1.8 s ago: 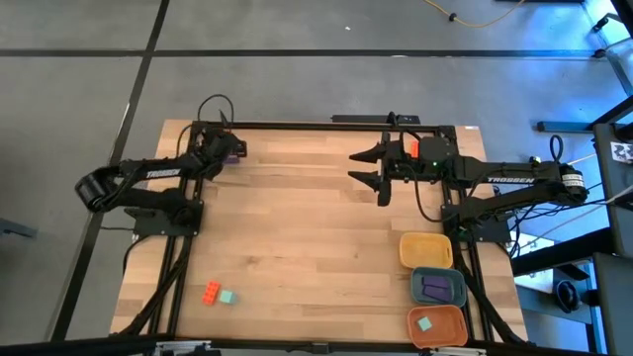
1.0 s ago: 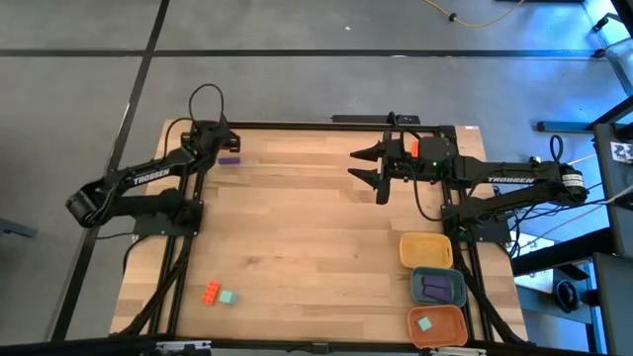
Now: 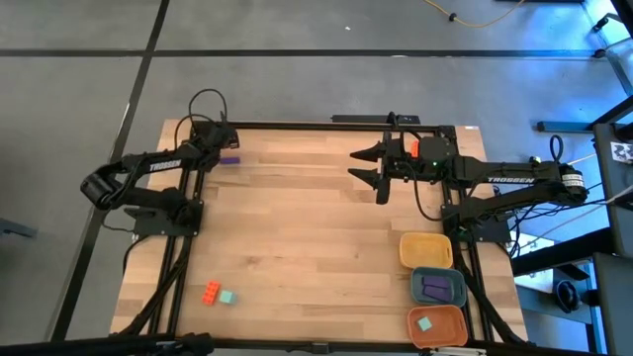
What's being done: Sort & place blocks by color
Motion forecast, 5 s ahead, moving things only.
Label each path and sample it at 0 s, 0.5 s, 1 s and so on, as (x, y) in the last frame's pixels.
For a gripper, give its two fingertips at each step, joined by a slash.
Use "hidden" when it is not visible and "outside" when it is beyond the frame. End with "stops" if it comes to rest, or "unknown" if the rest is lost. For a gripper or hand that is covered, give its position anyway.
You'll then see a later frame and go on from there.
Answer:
robot's left gripper: (207, 135)/(218, 134) (206, 134)/(218, 131) (207, 133)/(218, 130) (210, 133)/(216, 131) (216, 133)/(216, 133) (230, 125)/(230, 125) (226, 117)/(226, 117) (218, 123)/(218, 123) (218, 122)/(218, 122) (216, 126)/(216, 126) (217, 129)/(217, 129)

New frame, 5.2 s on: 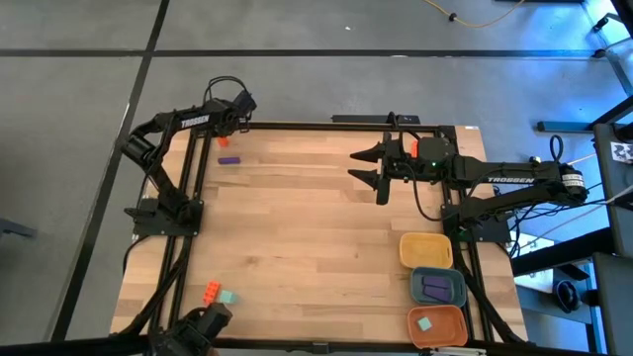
orange toy brick: (223, 139) (227, 142) (232, 144) (238, 148) (245, 151) (251, 156) (258, 160) (265, 167) (272, 173) (277, 177) (277, 177)
robot's left gripper: (218, 129)/(218, 129) (223, 131)/(223, 131) (230, 134)/(230, 134) (237, 138)/(237, 138) (243, 141)/(243, 141) (250, 147)/(250, 147) (254, 152)/(254, 152) (248, 141)/(248, 141) (246, 123)/(246, 123) (269, 129)/(269, 129) (268, 176)/(268, 176)

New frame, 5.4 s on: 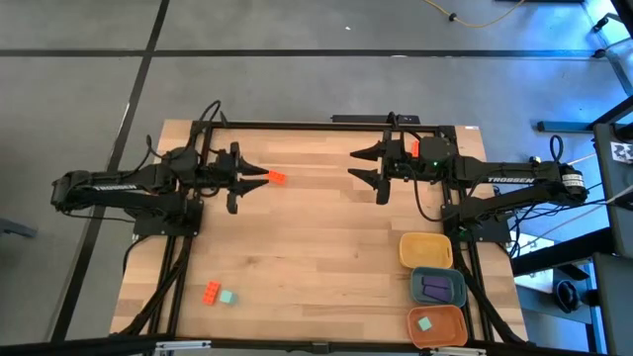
orange toy brick: (277, 177) (277, 177) (277, 177) (277, 177) (277, 177) (278, 178) (278, 178) (280, 169) (291, 128) (306, 137) (311, 149)
robot's left gripper: (269, 172)/(269, 181) (269, 172)/(269, 188) (274, 153)/(275, 169) (279, 155)/(276, 168) (283, 168)/(278, 179) (281, 173)/(276, 183) (279, 175)/(274, 186) (279, 176)/(276, 182) (294, 127)/(295, 135) (306, 121)/(307, 130) (315, 157)/(315, 166)
robot's right gripper: (348, 170)/(350, 155) (348, 170)/(350, 155) (348, 170)/(350, 155) (348, 170)/(350, 155) (348, 170)/(350, 155) (348, 169)/(350, 154) (348, 169)/(350, 154) (348, 169)/(350, 154) (348, 169)/(350, 154) (348, 169)/(350, 154) (349, 183)/(348, 168)

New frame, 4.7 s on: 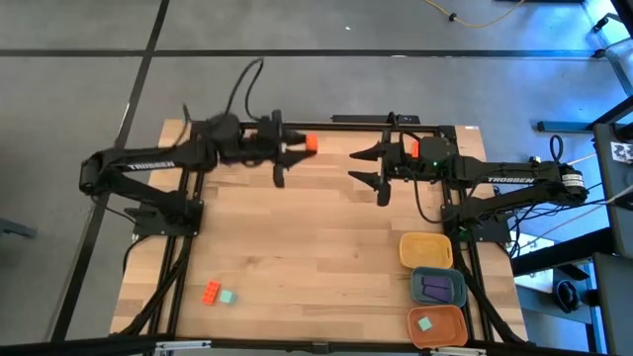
orange toy brick: (312, 143) (311, 153) (310, 163) (310, 165) (310, 165) (310, 165) (310, 167) (342, 166) (377, 164) (392, 172) (417, 222)
robot's left gripper: (316, 139)/(317, 149) (315, 159)/(315, 169) (316, 161)/(315, 171) (316, 161)/(315, 171) (316, 162)/(315, 171) (316, 164)/(315, 174) (317, 164)/(315, 180) (293, 153)/(292, 169) (269, 143)/(270, 159) stops
robot's right gripper: (348, 173)/(349, 157) (343, 181)/(344, 166) (313, 180)/(316, 163) (308, 183)/(310, 163) (304, 181)/(306, 164) (304, 178)/(305, 168) (305, 179)/(305, 170) (333, 171)/(335, 161) (374, 176)/(374, 168) (379, 177)/(378, 169) (426, 239)/(428, 232)

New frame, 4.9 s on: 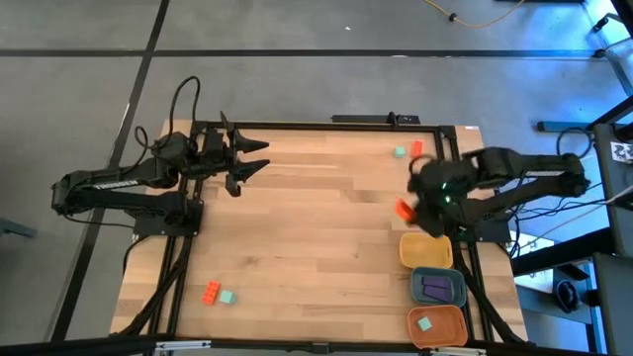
orange toy brick: (405, 211) (435, 237) hidden hidden hidden hidden hidden hidden (416, 246) stops
robot's left gripper: (269, 144)/(270, 160) (271, 156)/(270, 166) (272, 165)/(272, 165) (272, 159)/(272, 159) (271, 155)/(271, 155) (271, 155)/(271, 155) (271, 155)/(271, 155) (271, 155)/(271, 155) (271, 155)/(271, 155) (266, 153)/(266, 153) (266, 155)/(266, 155)
robot's right gripper: (409, 226)/(410, 219) (446, 254)/(448, 246) (448, 251)/(450, 242) (425, 255)/(427, 247) (423, 254)/(423, 245) (424, 255)/(423, 244) (423, 258)/(422, 242) (425, 257)/(424, 240) (435, 243)/(436, 225) (438, 226)/(442, 209) (360, 193)/(364, 179)

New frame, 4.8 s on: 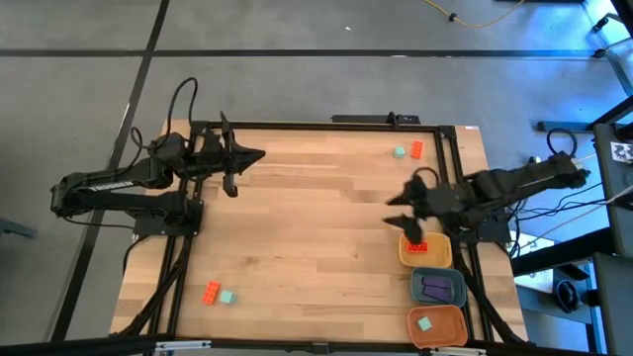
robot's left gripper: (265, 152)/(265, 152) (267, 155)/(267, 155) (272, 156)/(272, 156) (272, 157)/(271, 168) (268, 161)/(266, 178) (264, 180)/(260, 200) (260, 220)/(255, 240) (233, 280)/(222, 298) (231, 292)/(222, 309) stops
robot's right gripper: (383, 219)/(386, 203) (355, 168)/(359, 151) (358, 165)/(361, 148) (358, 165)/(361, 148) (358, 165)/(361, 148) (359, 160)/(360, 154) (360, 159)/(360, 159) stops

